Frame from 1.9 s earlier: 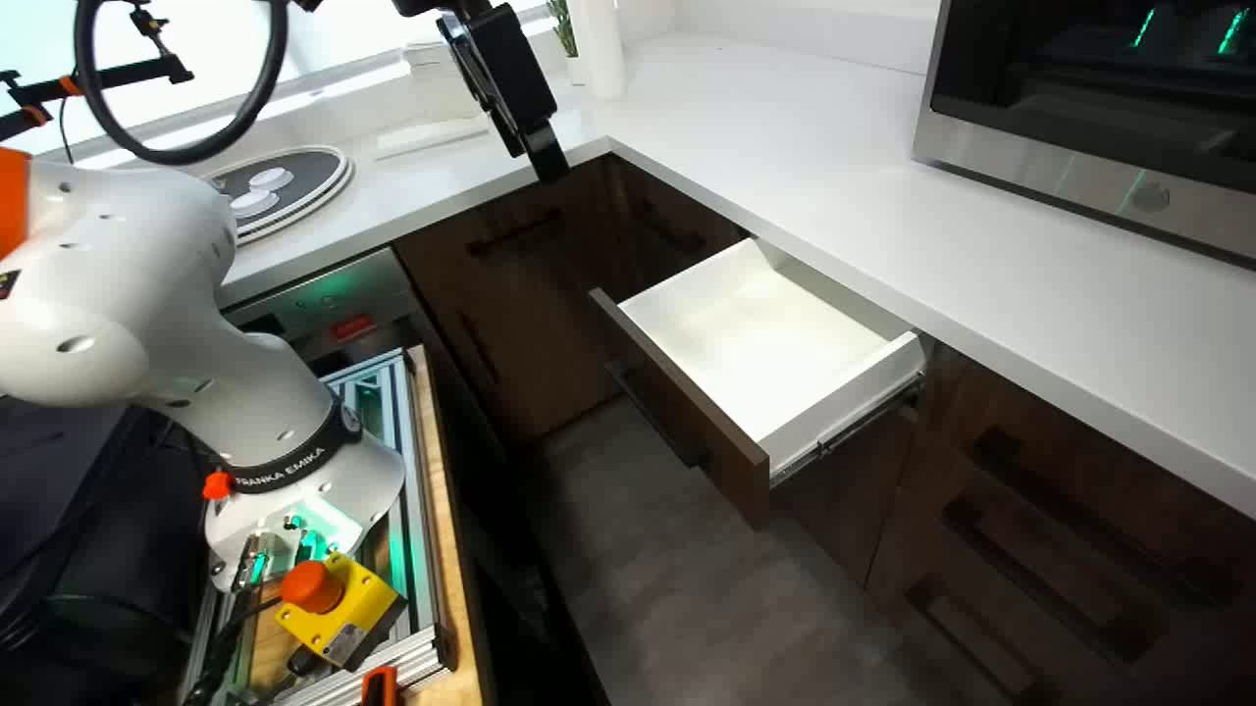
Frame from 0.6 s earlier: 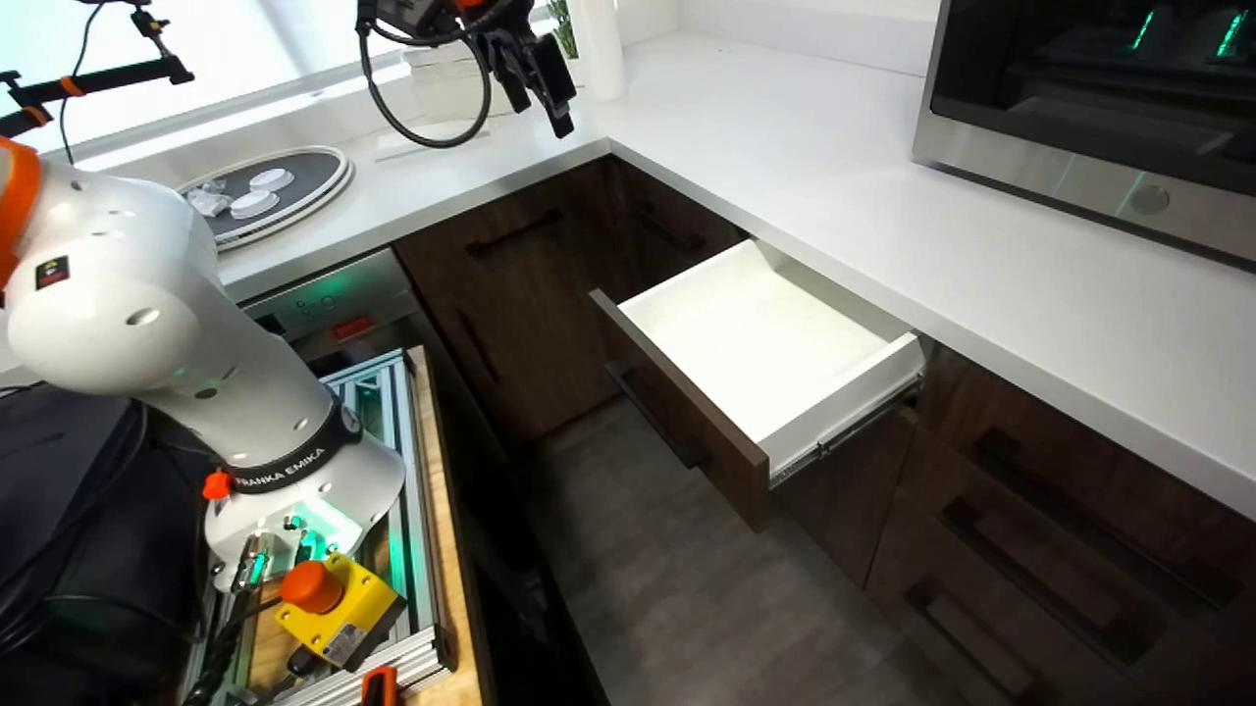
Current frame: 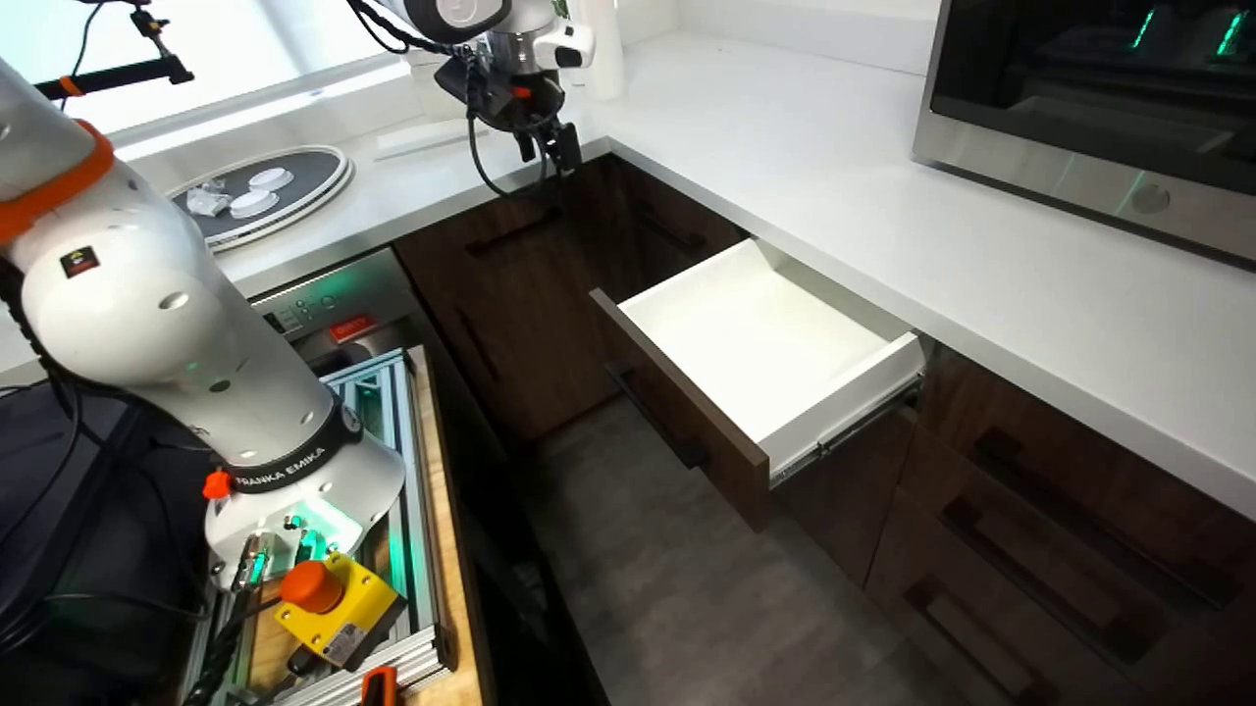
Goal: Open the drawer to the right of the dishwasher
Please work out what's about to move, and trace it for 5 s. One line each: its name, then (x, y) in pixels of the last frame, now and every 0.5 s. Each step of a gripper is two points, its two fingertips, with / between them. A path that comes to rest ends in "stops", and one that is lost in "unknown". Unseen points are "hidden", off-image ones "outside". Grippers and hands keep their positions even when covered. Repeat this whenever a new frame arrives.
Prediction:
gripper: (565, 184)/(531, 160) (568, 185)/(533, 161) (554, 199)/(520, 177) (560, 218)/(531, 194) (563, 216)/(534, 192) (572, 210)/(543, 186) (561, 223)/(533, 198) (549, 235)/(523, 209) (548, 246)/(524, 219) (550, 249)/(529, 221) (553, 252)/(533, 224)

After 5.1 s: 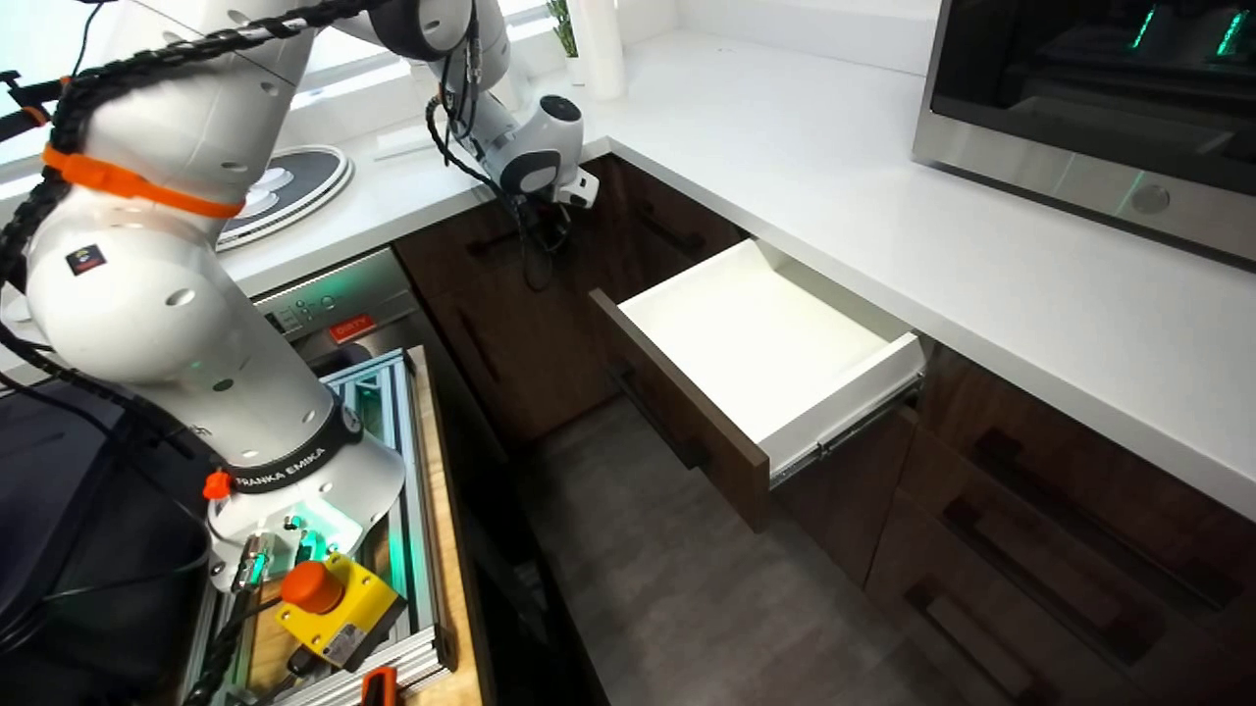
gripper: (553, 254)/(533, 226) (547, 262)/(526, 234) (542, 278)/(521, 250) (541, 299)/(520, 269) (550, 271)/(524, 244) (519, 163)/(478, 150) (523, 141)/(476, 133) (519, 189)/(498, 187) (513, 206)/(512, 206) (537, 203)/(536, 204) (538, 202)/(538, 202)

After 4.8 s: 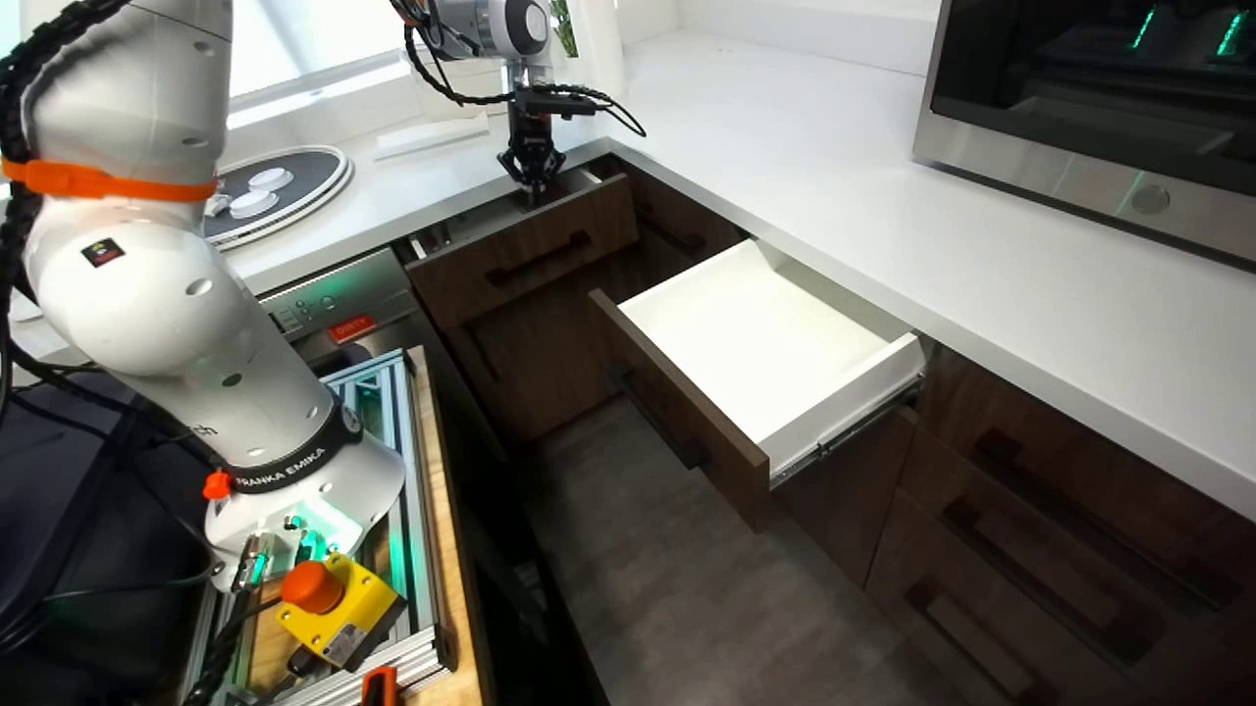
dark wooden cutlery drawer: (524, 249) (524, 249) (525, 250) (527, 252) (529, 254) (535, 260) (542, 267) (547, 272) stops
gripper: (537, 203)/(537, 203) (545, 191)/(545, 191) (562, 194)/(561, 194) (567, 203)/(567, 203) (566, 212)/(565, 212) (564, 229)/(563, 229) (567, 244)/(566, 244) (567, 256)/(567, 256) (566, 266)/(566, 266) (560, 251)/(559, 251) (541, 174)/(509, 179)

